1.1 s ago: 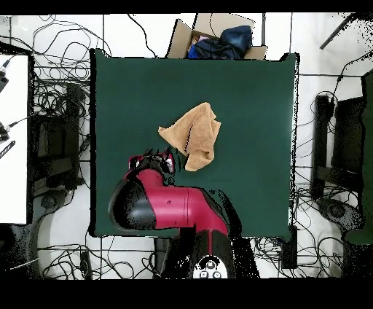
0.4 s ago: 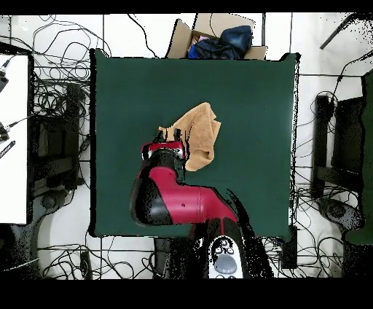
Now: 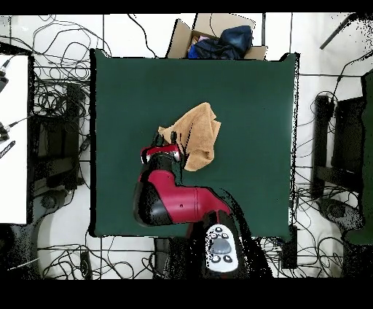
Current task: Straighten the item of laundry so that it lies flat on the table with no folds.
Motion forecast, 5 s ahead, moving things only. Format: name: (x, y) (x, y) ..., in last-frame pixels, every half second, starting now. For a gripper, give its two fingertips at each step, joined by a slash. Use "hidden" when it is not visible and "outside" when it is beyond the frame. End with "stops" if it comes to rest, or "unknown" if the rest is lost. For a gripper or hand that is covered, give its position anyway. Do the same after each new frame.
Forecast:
gripper: (161, 134)/(173, 132) (159, 143)/(170, 141) (159, 142)/(170, 140) (161, 136)/(172, 133) (172, 137)/(183, 135) (172, 143)/(184, 141) (167, 145)/(178, 143) (167, 159)/(177, 157) (166, 158)/(177, 155) (167, 154)/(178, 151) (167, 154)/(178, 151)

